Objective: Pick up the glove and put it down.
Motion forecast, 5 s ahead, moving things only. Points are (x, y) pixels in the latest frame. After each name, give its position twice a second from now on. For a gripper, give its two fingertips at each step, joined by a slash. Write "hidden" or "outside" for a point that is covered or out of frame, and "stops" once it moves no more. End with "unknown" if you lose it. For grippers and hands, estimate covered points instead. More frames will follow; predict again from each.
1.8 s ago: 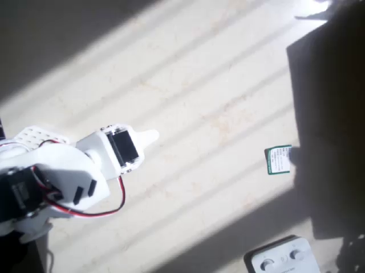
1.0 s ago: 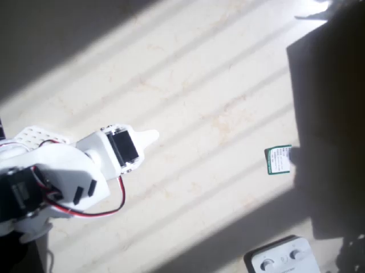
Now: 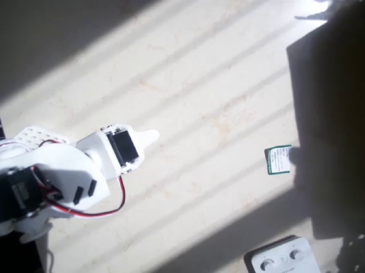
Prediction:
gripper: (153, 136)/(153, 136) (153, 136)/(153, 136) (160, 135)/(160, 135) (209, 122)/(209, 122) outside outside outside outside outside outside outside

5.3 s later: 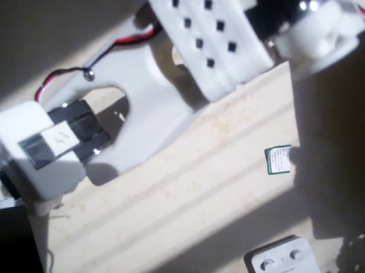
white work glove: hidden (331, 134) (302, 147) (293, 159) (293, 158) (293, 158) (293, 158) (293, 158) (293, 158) (293, 158) hidden
gripper: outside (325, 147)/(329, 146) (287, 160)/(290, 160) (274, 173)/(276, 173) (273, 172)/(298, 167) (304, 186)/(354, 178) (296, 90)/(346, 64) (274, 87)/(311, 68) (272, 87)/(292, 77) (276, 86)/(277, 85) (277, 85)/(278, 85)

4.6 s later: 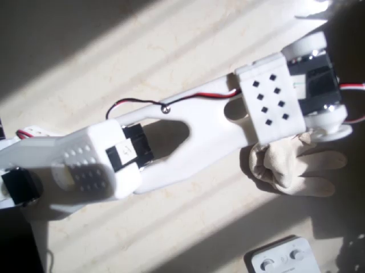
gripper: (276, 86)/(277, 85) (289, 82)/(290, 81) (329, 72)/(330, 72) (266, 97)/(267, 96) (210, 116)/(210, 116) (188, 124)/(188, 124) (186, 124)/(186, 124) (180, 124)/(180, 124) (176, 125)/(177, 125) (164, 129)/(164, 128) (151, 133)/(151, 133)

